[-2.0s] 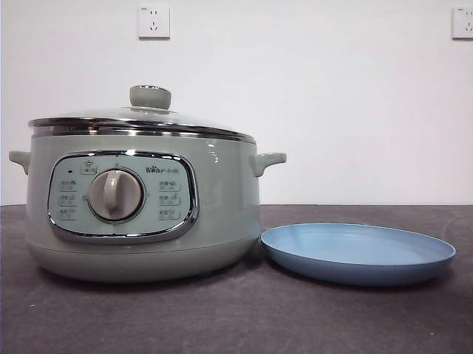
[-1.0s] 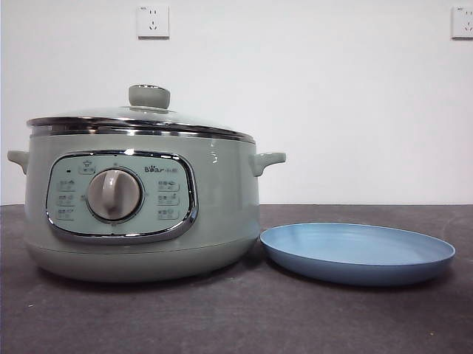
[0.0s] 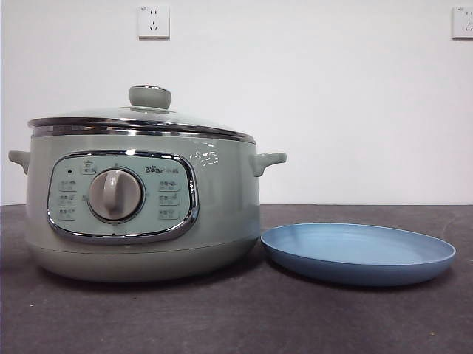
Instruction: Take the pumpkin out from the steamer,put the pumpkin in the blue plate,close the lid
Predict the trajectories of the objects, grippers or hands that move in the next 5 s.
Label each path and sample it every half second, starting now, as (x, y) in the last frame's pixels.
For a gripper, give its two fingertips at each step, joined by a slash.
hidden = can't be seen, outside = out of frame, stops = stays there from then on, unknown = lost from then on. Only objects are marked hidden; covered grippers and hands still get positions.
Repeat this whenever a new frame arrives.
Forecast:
glass steamer lid: (143, 118) (143, 118) (143, 118) (143, 118) (143, 118) (142, 116) (106, 40) hidden hidden hidden hidden
left gripper: outside outside outside (115, 45)/(159, 19) (129, 108)/(175, 102) (135, 108)/(169, 103) outside outside outside outside outside
right gripper: outside outside outside outside outside outside (347, 0)/(392, 14) (257, 0)/(309, 32) (155, 49)/(222, 76) (125, 155)/(195, 167) (129, 141)/(195, 143)

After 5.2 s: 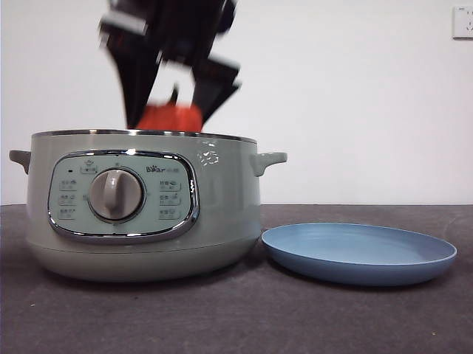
glass steamer lid: hidden hidden hidden hidden (67, 2) (88, 17) (125, 60) (148, 107) (146, 118) stops
orange pumpkin: (168, 127) (333, 40) (364, 118) (359, 197) (362, 233) stops
left gripper: outside outside outside outside outside outside outside (143, 89)/(179, 89) (139, 108)/(174, 105) (140, 110)/(176, 107) (133, 96)/(180, 88)
right gripper: (132, 128)/(197, 127) (299, 47)/(366, 34) (328, 124)/(398, 113) (324, 201)/(391, 192) (324, 228)/(393, 221) (331, 132)/(403, 141) (347, 7)/(419, 32) outside outside outside outside

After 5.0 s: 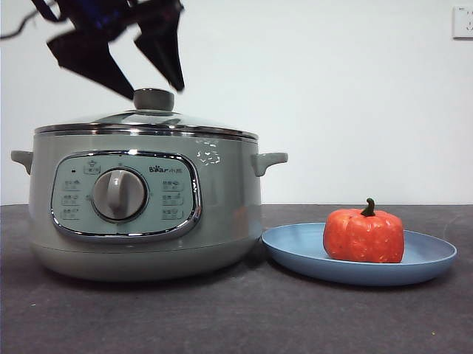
left gripper: (135, 100)/(181, 91) (104, 6)/(152, 0) outside outside outside outside outside outside outside outside outside

